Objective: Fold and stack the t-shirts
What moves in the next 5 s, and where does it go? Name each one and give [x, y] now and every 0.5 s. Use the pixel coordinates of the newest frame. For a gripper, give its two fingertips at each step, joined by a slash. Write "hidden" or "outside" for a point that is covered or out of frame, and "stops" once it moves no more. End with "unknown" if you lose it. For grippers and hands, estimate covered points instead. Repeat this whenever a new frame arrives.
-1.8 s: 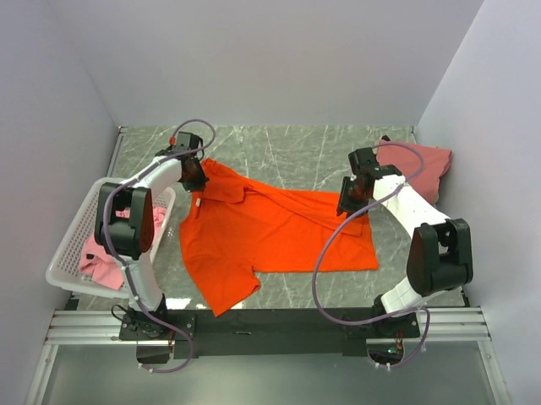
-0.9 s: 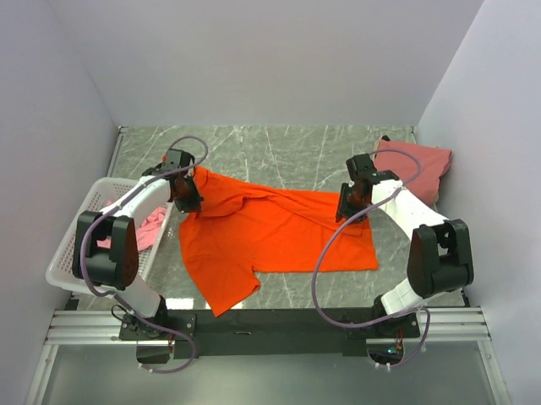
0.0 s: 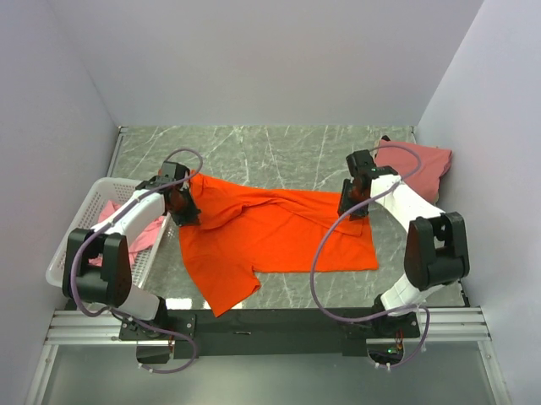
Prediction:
orange t-shirt: [260, 235] [260, 235] [260, 235] [263, 234] [269, 233] [269, 233] [269, 233] [270, 233] stops
robot's left gripper: [199, 223]/[199, 223] [196, 218]/[196, 218] [196, 219]/[196, 219] [196, 220]/[196, 220] [196, 221]/[196, 221] [198, 224]/[198, 224] [199, 226]/[199, 226] [199, 226]/[199, 226] [199, 227]/[199, 227] [206, 229]/[206, 229] [205, 239]/[209, 237]
robot's right gripper: [341, 216]/[350, 218] [356, 224]/[364, 226] [355, 232]/[362, 234] [363, 227]/[363, 227] [369, 212]/[369, 212] [365, 216]/[368, 217] [365, 218]/[368, 219] [369, 213]/[369, 213] [384, 206]/[384, 206] stops

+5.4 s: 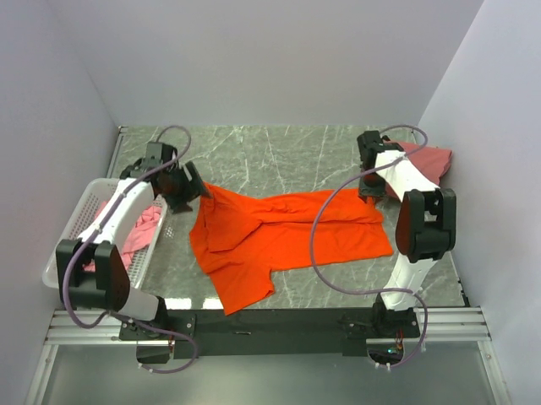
orange t-shirt: [273, 236] [274, 238] [265, 233] [254, 218] [247, 214] stops
robot's left gripper: [193, 209]/[212, 197] [222, 218]/[242, 207] [211, 209]/[231, 196] [207, 184]/[227, 173] [198, 178]/[221, 168] [204, 205]/[222, 203] [202, 204]/[220, 204] [210, 203]/[211, 203] [204, 182]/[215, 182] [193, 181]/[215, 180] [214, 194]/[228, 194]
robot's right gripper: [367, 202]/[374, 203] [337, 204]/[343, 205] [333, 206]/[339, 207] [322, 207]/[328, 209] [316, 189]/[324, 192] [319, 204]/[328, 207] [321, 210]/[330, 214] [322, 214]/[331, 217] [322, 216]/[331, 219] [322, 222]/[331, 225] [321, 223]/[330, 225]

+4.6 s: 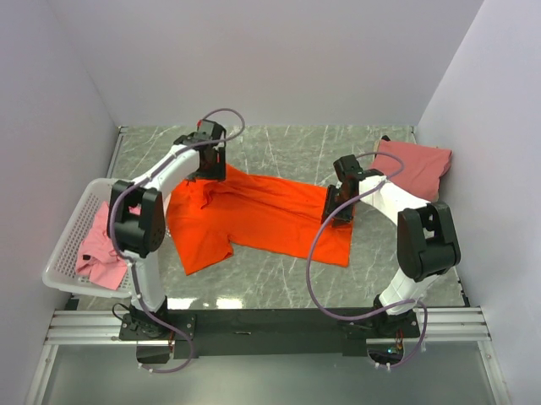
robot's left gripper: [197, 181]/[218, 181] [214, 195]/[228, 195] [212, 193]/[224, 194] [217, 190]/[220, 191] [223, 201]/[223, 201] [230, 212]/[232, 212] [206, 197]/[219, 194] [195, 209]/[204, 205] [194, 210]/[202, 207] [195, 208]/[198, 207] [197, 200]/[197, 200]
robot's right gripper: [322, 222]/[331, 225] [321, 223]/[330, 225] [322, 226]/[331, 228] [321, 228]/[330, 230] [320, 228]/[329, 230] [319, 229]/[328, 231] [319, 233]/[328, 235] stops

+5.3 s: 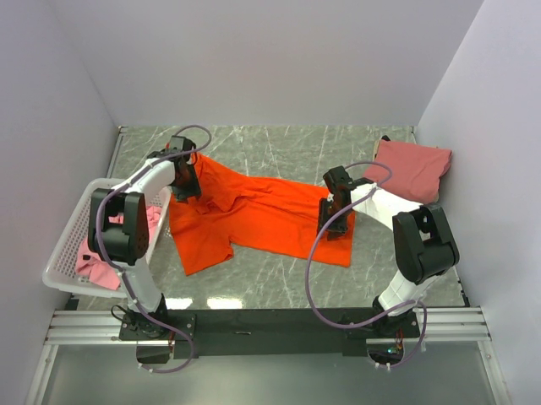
robot's left gripper: [188, 202]/[198, 199] [195, 204]/[204, 201] [197, 208]/[204, 206] [199, 208]/[202, 208] [197, 206]/[197, 206] [192, 205]/[192, 205] [191, 208]/[192, 207] [189, 216]/[190, 216] [191, 198]/[195, 196] [210, 194]/[213, 193] [204, 194]/[207, 193]
robot's right gripper: [317, 237]/[326, 238] [316, 237]/[325, 239] [316, 239]/[325, 241] [317, 240]/[326, 241] [317, 240]/[326, 241] [317, 240]/[326, 242] [317, 243]/[326, 245] [316, 244]/[325, 245] [318, 238]/[327, 240] [325, 208]/[334, 210] [334, 208]/[342, 210]

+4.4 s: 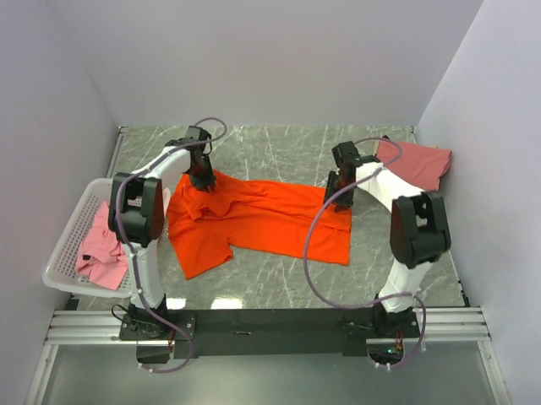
orange t-shirt: [246, 218] [247, 218] [249, 218] [249, 218] [247, 216] [248, 213] [250, 207] stops
robot's left gripper: [209, 191]/[213, 190] [205, 194]/[208, 193] [200, 189]/[207, 187] [201, 171]/[207, 168] [188, 174]/[193, 171] [188, 172]/[192, 169] [193, 162]/[207, 153] [200, 148]/[220, 140] [189, 221]/[208, 214] [191, 267]/[205, 259] [197, 269]/[204, 264]
robot's right gripper: [325, 208]/[334, 210] [332, 209]/[340, 211] [339, 204]/[346, 206] [336, 189]/[344, 192] [339, 198]/[344, 199] [340, 191]/[345, 192] [339, 172]/[346, 175] [315, 136]/[325, 139] [319, 212]/[330, 214] [326, 228]/[336, 231] [328, 225]/[338, 228]

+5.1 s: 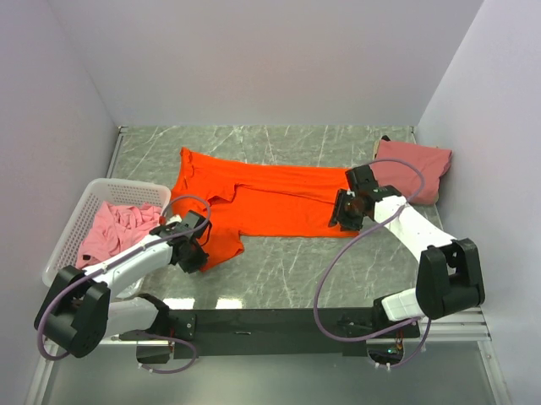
orange t-shirt: [251, 203] [251, 203] [251, 203] [252, 204] [255, 209] [259, 204] [262, 199] [262, 196] [262, 193] stops
robot's left gripper: [199, 267]/[203, 265] [202, 266]/[202, 266] [201, 266]/[201, 266] [201, 266]/[201, 266] [201, 265]/[201, 265] [216, 214]/[216, 214] [214, 182]/[214, 182] [215, 172]/[215, 172] [213, 158]/[213, 158] [211, 147]/[211, 147] [209, 149]/[209, 149]
robot's right gripper: [330, 225]/[340, 228] [350, 233]/[360, 238] [353, 231]/[363, 236] [358, 236]/[358, 236] [361, 248]/[361, 248] [357, 221]/[357, 221] [355, 202]/[355, 202] [356, 199]/[356, 199] [359, 199]/[359, 199] stops

